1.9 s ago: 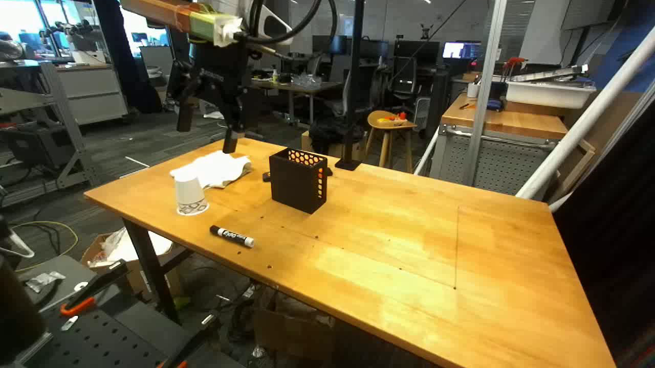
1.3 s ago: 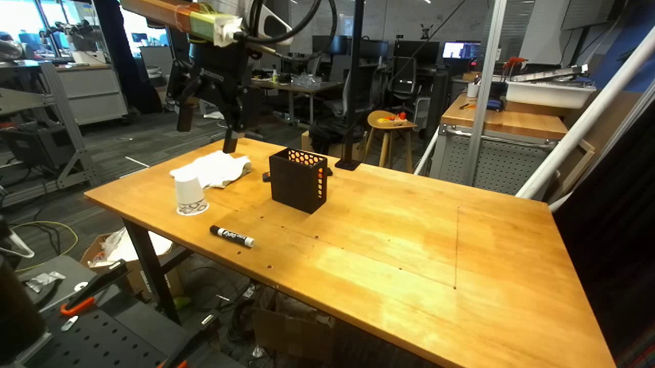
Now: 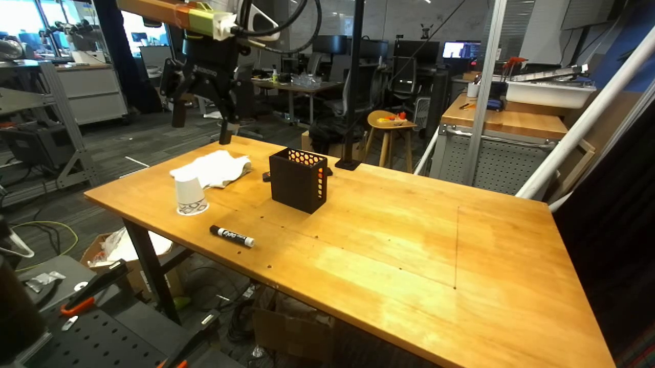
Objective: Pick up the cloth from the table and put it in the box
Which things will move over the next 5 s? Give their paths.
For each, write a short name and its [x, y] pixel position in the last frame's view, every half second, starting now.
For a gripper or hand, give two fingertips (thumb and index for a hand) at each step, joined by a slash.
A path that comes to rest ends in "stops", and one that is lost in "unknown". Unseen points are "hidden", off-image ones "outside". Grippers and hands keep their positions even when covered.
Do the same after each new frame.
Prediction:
white cloth: [212, 169] [212, 169] [212, 169] [212, 169] [212, 169] [212, 169] [211, 169] [207, 172] [197, 167] [193, 149] [223, 132]
human hand: outside outside outside [8, 160]/[5, 181] [13, 181]/[21, 187] [9, 208]/[22, 208] outside outside outside outside outside
gripper: [225, 144]/[180, 129] [219, 121]/[175, 116] [235, 113]/[197, 114] [228, 112]/[194, 114] [220, 123]/[190, 127] [226, 145]/[200, 150] [229, 170]/[204, 175] [218, 176]/[201, 178] [197, 161]/[194, 161] [190, 138]/[186, 138] [223, 118]/[219, 118]

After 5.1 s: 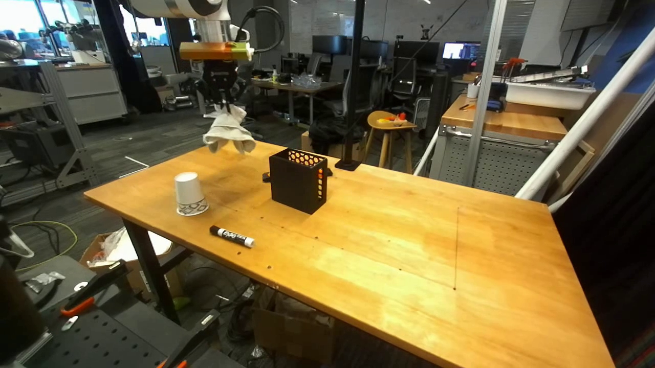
white cloth: [228, 130] [275, 132] [295, 144] [299, 149] [303, 153] [304, 154] [299, 157] stops
gripper: [230, 117]/[226, 117] [281, 116]/[277, 116] [302, 130]/[298, 131] [310, 146]/[306, 146] [306, 162]/[303, 162] [305, 165]/[302, 165] [298, 179]/[295, 179] [296, 181]/[292, 181] [304, 170]/[286, 170] [309, 145]/[279, 146] [306, 143]/[293, 144]

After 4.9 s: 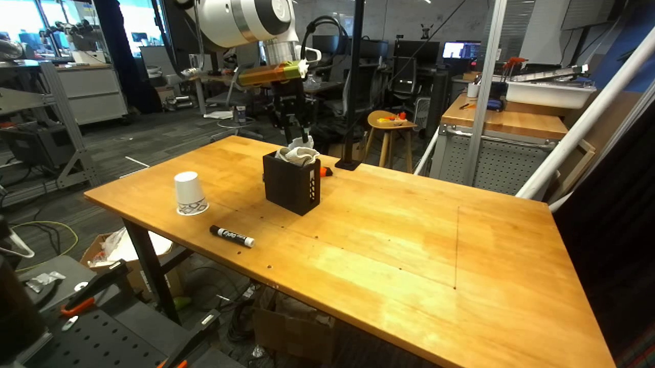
white cloth: [298, 156] [298, 156] [298, 156] [298, 156] [298, 157] [296, 160] [293, 162] [292, 163] [291, 170] [287, 177] [286, 179]
gripper: [307, 142]/[292, 143] [300, 139]/[300, 139] [301, 119]/[301, 119] [306, 133]/[306, 133] [305, 143]/[305, 143] [292, 153]/[291, 153] [285, 159]/[285, 159] [284, 158]/[284, 158] [283, 167]/[283, 167] [283, 182]/[282, 182] [284, 179]/[284, 179]

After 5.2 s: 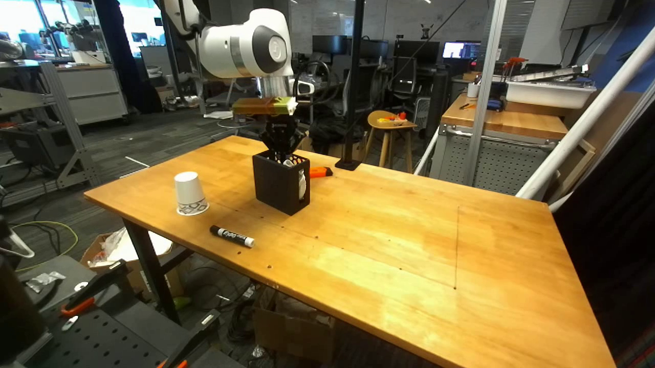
gripper: [287, 167]/[287, 167] [295, 151]/[295, 151] [293, 164]/[293, 164] [292, 168]/[292, 168] [288, 168]/[288, 168] [290, 171]/[290, 171] [291, 175]/[291, 175] [288, 183]/[288, 183] [288, 186]/[288, 186] [288, 185]/[288, 185] [296, 164]/[296, 164]

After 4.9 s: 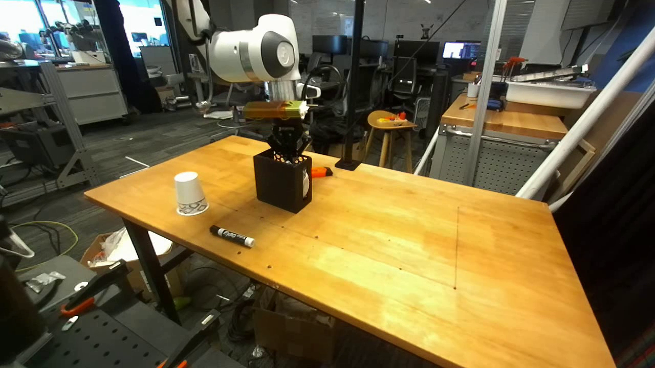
gripper: [293, 170]/[293, 170] [298, 159]/[298, 159] [295, 165]/[294, 165] [287, 167]/[287, 167] [278, 166]/[277, 166] [277, 169]/[276, 169] [276, 174]/[276, 174] [275, 183]/[275, 183] [279, 183]/[278, 183] [281, 177]/[280, 177] [290, 159]/[283, 158]

